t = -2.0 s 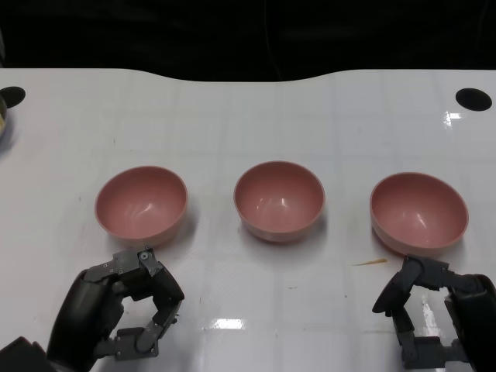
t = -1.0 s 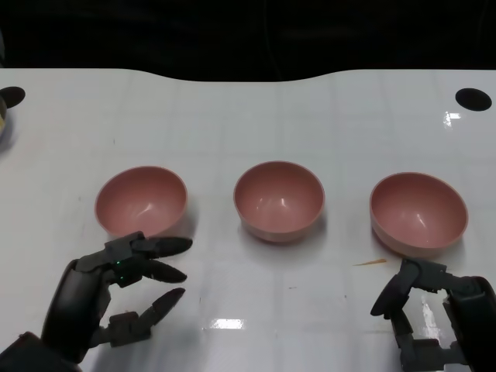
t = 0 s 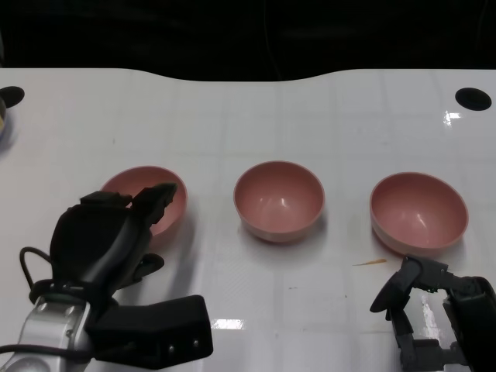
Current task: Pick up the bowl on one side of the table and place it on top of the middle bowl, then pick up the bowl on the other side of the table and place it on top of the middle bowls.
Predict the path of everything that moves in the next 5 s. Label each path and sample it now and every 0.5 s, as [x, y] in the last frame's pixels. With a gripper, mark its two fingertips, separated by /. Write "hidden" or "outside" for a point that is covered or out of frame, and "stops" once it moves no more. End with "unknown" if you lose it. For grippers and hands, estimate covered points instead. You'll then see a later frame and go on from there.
pink bowl: [142, 207] [142, 207] [147, 208] [164, 177] [233, 148] [281, 161] [286, 187] [280, 197] stops
left gripper: [164, 262]/[176, 187] [153, 262]/[166, 205] [166, 253]/[178, 219] [183, 224]/[195, 191] [243, 203]/[251, 174] [280, 215]/[290, 188] [280, 234]/[304, 197] [278, 249]/[314, 182] [279, 276]/[311, 183] [263, 276]/[285, 182] [243, 249]/[243, 146]

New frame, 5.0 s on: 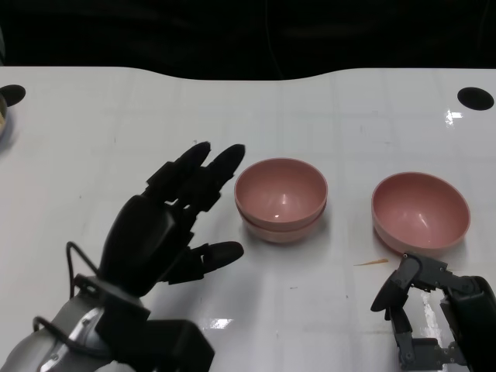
pink bowl: [419, 215] [419, 215] [419, 215] [419, 215] [419, 215] [419, 215] [418, 214] [396, 191] [351, 159] [306, 159] [295, 174]
left gripper: [243, 249]/[243, 146] [205, 255]/[208, 198] [160, 283]/[188, 286] [159, 295]/[175, 304] [161, 297]/[177, 306] [163, 299]/[180, 309] [165, 302]/[182, 311] [167, 302]/[183, 311] [168, 302]/[184, 311] [170, 302]/[186, 310] [173, 304]/[190, 312]
right gripper: [394, 305]/[372, 310] [391, 306]/[370, 311] [391, 305]/[370, 309] [376, 285]/[359, 239] [388, 288]/[379, 204] [403, 281]/[387, 207] [397, 267]/[384, 226] [375, 243]/[372, 215] [333, 215]/[330, 192] [296, 216]/[288, 195] [290, 226]/[276, 192]

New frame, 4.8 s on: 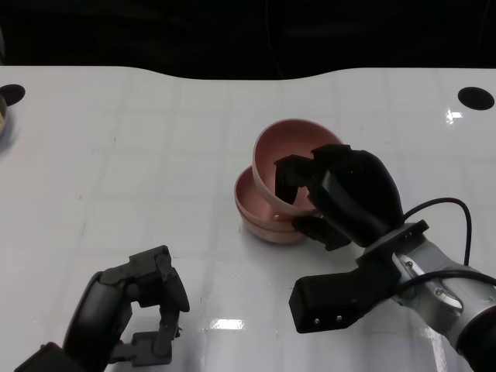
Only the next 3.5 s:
pink bowl: [300, 167] [287, 185] [283, 191] stops
right gripper: [292, 222]/[284, 201] [286, 231]/[265, 179] [282, 237]/[256, 160] [287, 260]/[262, 174] [308, 291]/[284, 199] [335, 312]/[312, 220] [361, 307]/[335, 251] [387, 303]/[359, 281]

